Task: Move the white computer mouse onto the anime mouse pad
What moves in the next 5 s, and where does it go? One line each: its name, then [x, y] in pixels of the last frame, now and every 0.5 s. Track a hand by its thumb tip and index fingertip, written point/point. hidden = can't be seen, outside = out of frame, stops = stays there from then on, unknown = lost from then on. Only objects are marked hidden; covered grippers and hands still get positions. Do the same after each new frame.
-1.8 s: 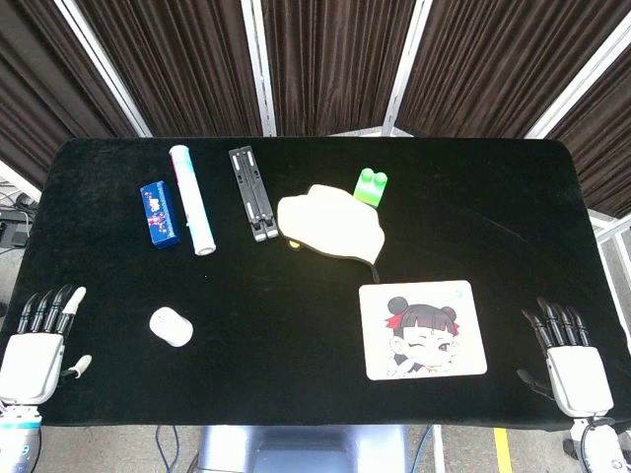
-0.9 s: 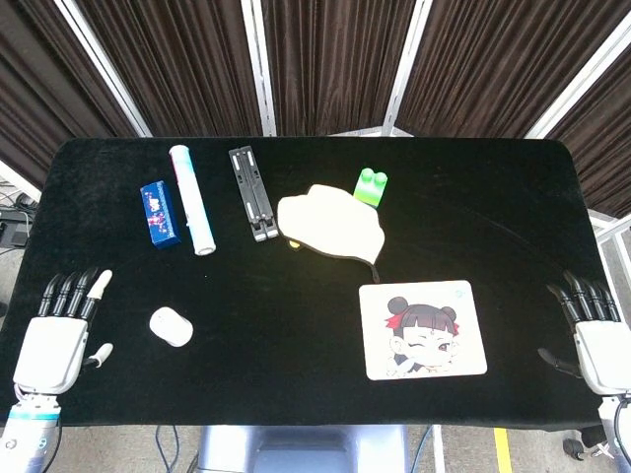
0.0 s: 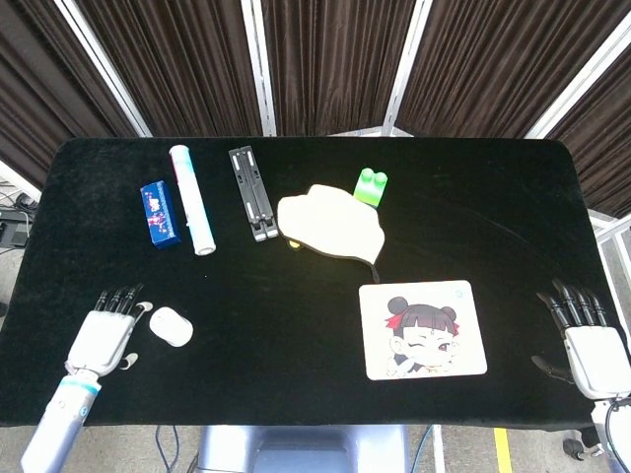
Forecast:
white computer mouse: [172, 326] [172, 326] [172, 326] [171, 327] [179, 324] [216, 306] [273, 292] [317, 296] [336, 302] stops
left robot hand: [135, 356]/[151, 306] [152, 344]/[170, 299] [159, 345]/[177, 301] [164, 346]/[182, 303] [170, 341]/[189, 299] [205, 323]/[229, 282] [262, 309]/[291, 272] [309, 312]/[339, 279] [329, 317]/[361, 275] [283, 309]/[317, 250] [184, 323]/[208, 254]
right robot hand: [532, 357]/[537, 294] [533, 357]/[538, 294] [533, 357]/[539, 294] [533, 357]/[539, 294] [534, 357]/[539, 294] [537, 355]/[544, 292] [544, 350]/[555, 287] [550, 346]/[565, 283] [550, 345]/[565, 283] [547, 348]/[560, 286] [527, 345]/[539, 279]

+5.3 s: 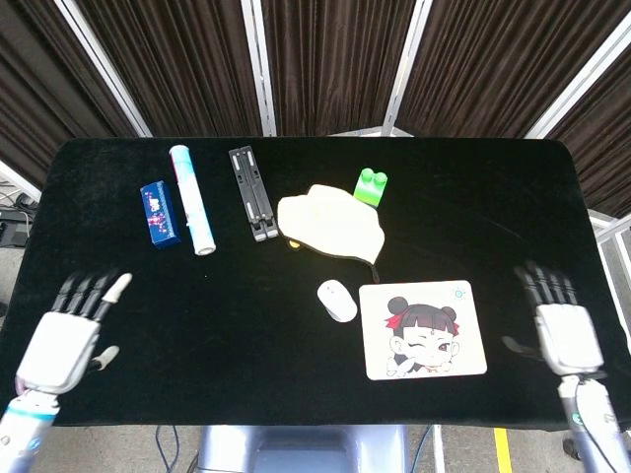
white computer mouse: [337, 301] [337, 301] [337, 301] [337, 301] [337, 301] [337, 300] [341, 293] [344, 292] [367, 288] [411, 299] [423, 313]
left robot hand: [116, 349]/[129, 276] [93, 351]/[96, 276] [91, 352]/[91, 276] [87, 351]/[84, 275] [83, 350]/[80, 273] [85, 351]/[83, 274] [89, 354]/[90, 277] [91, 355]/[93, 278] [93, 356]/[98, 280] [98, 358]/[106, 282] [100, 359]/[110, 284]
right robot hand: [504, 339]/[516, 268] [405, 330]/[402, 258] [345, 328]/[348, 260] [336, 322]/[344, 261] [331, 323]/[341, 264] [330, 318]/[342, 261] [342, 311]/[351, 273] [346, 312]/[356, 275] [367, 309]/[380, 271] [408, 320]/[424, 285] [419, 332]/[437, 299]

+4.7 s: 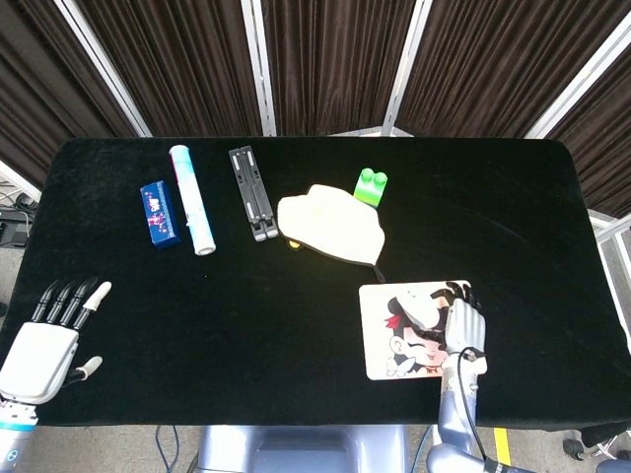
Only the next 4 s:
white computer mouse: [418, 308] [427, 315] [429, 324] [429, 324] [429, 324] [432, 323] [436, 322] stops
right robot hand: [414, 329]/[432, 295] [422, 334]/[441, 302] [426, 345]/[445, 305] [412, 337]/[427, 292] [405, 330]/[418, 282] [409, 324]/[424, 276] [414, 318]/[429, 269] [431, 308]/[442, 255] [452, 299]/[460, 242]

